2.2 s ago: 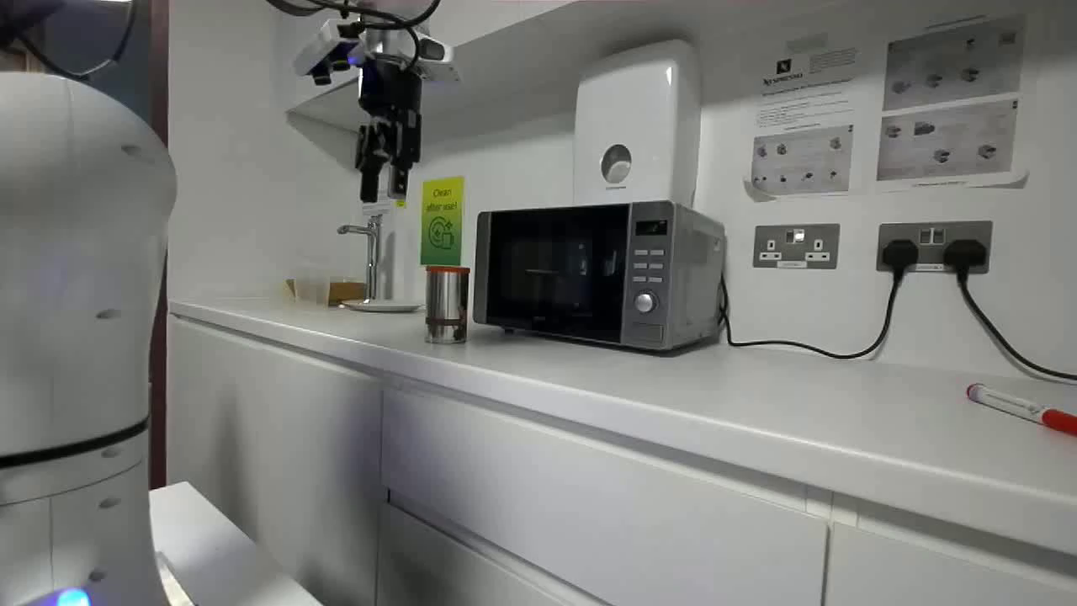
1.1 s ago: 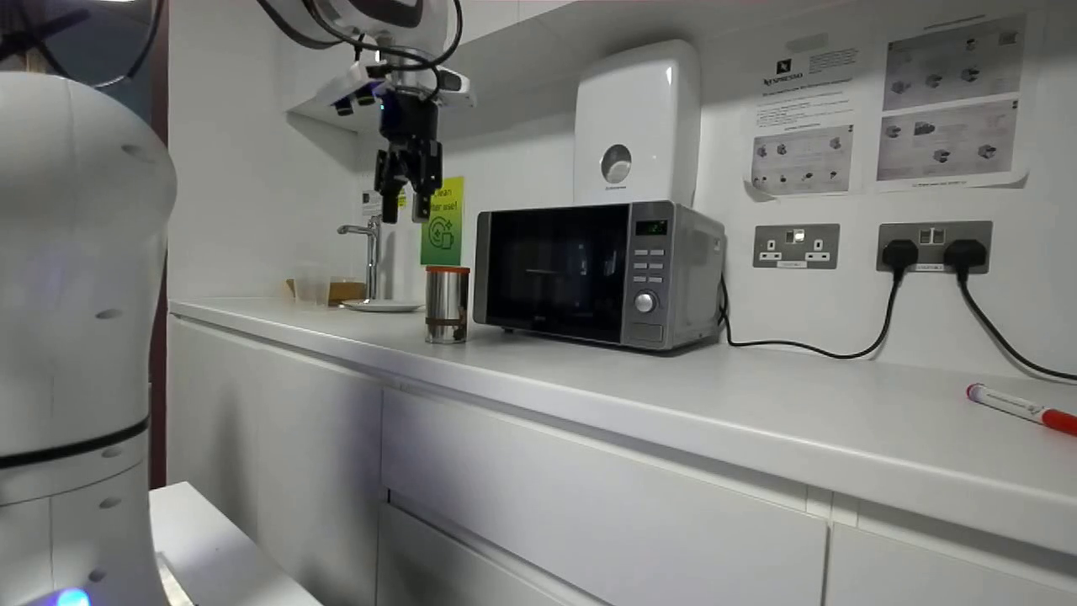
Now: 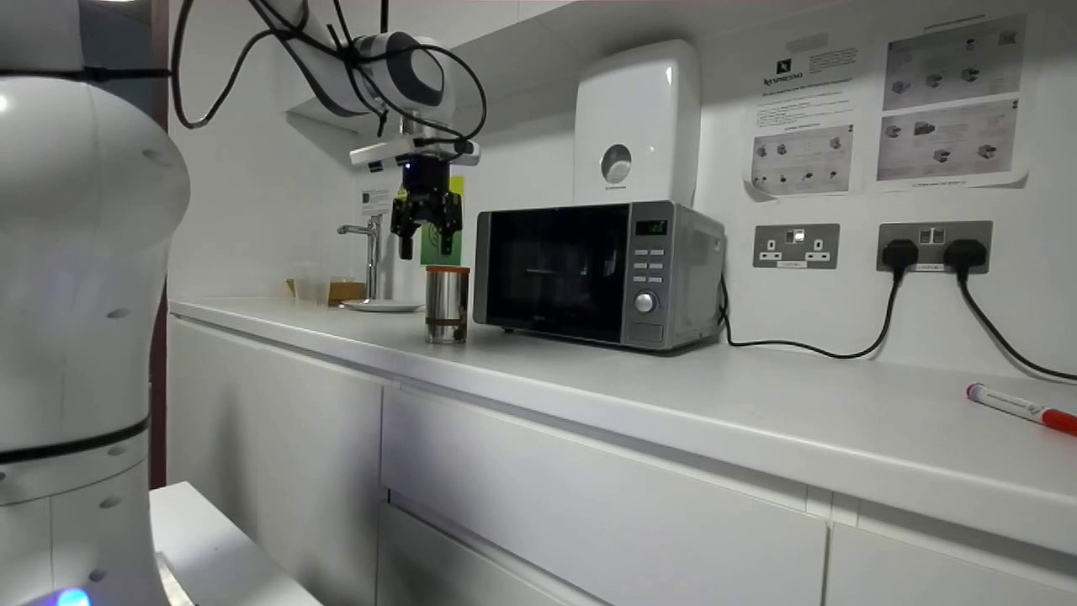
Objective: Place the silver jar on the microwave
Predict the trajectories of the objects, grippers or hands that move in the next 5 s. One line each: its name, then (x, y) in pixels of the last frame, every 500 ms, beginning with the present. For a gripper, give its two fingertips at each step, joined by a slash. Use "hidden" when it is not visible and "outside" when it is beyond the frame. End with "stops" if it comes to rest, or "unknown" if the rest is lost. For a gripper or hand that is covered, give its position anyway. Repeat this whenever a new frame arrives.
silver jar with orange lid: (446, 305) (448, 305) (449, 305) (453, 306) (466, 300) (482, 290) (513, 251) (528, 215) (544, 180) (553, 173) (562, 165)
gripper: (445, 260)/(409, 261) (467, 265)/(431, 268) (474, 271)/(438, 273) (475, 276)/(445, 277) (479, 276)/(449, 277) (500, 259)/(471, 263) (526, 217)/(500, 228) (541, 174)/(517, 189) (555, 144)/(531, 162) (566, 122)/(544, 142) (571, 118)/(552, 138)

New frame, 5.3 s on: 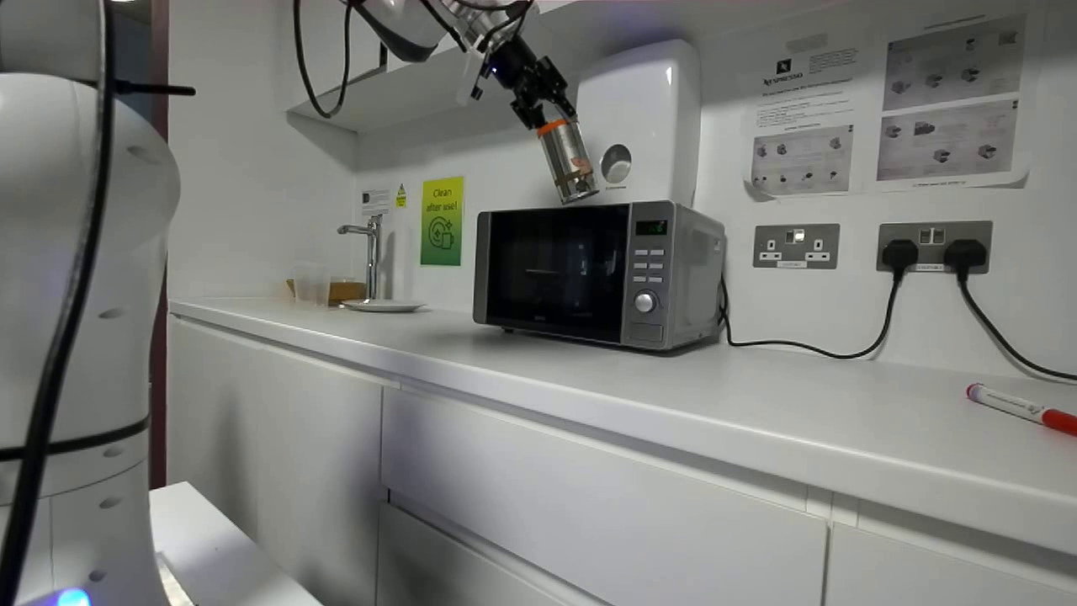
silver jar with orange lid: (569, 160) (573, 161) (577, 162) (582, 164) (589, 166) stops
gripper: (574, 122)/(556, 141) (578, 124)/(561, 142) (587, 124)/(573, 141) (595, 126)/(582, 142) (604, 129)/(592, 144) (610, 130)/(598, 146) (611, 130)/(598, 147) (614, 142)/(600, 160) (603, 148)/(588, 165) (594, 141)/(580, 162) (557, 157)/(539, 176)

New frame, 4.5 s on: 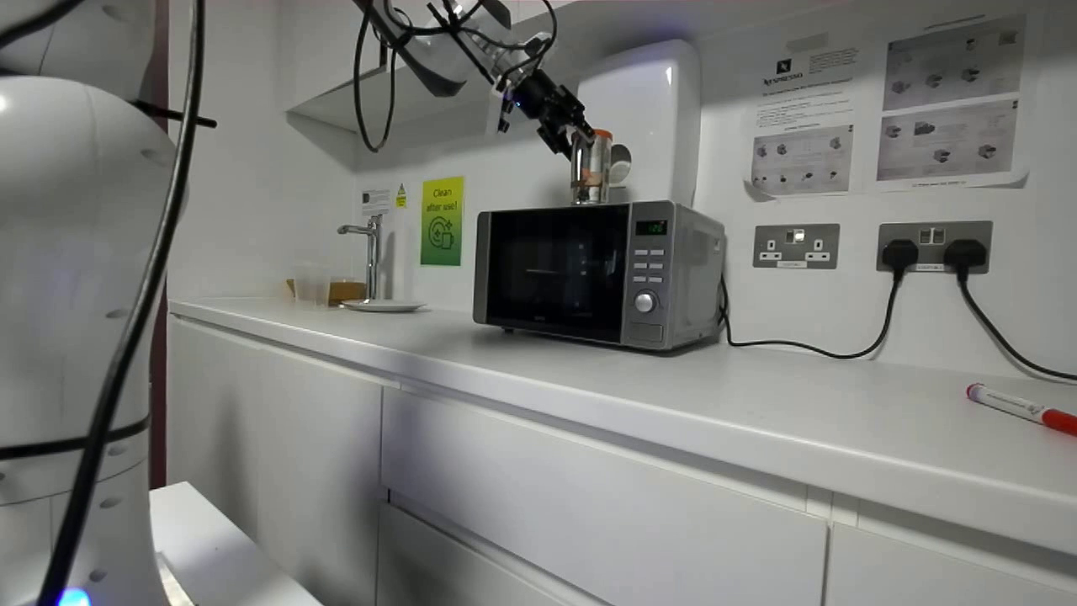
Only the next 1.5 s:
gripper: (594, 141)/(579, 162) (554, 157)/(535, 176) (510, 169)/(484, 184) (504, 181)/(467, 193)

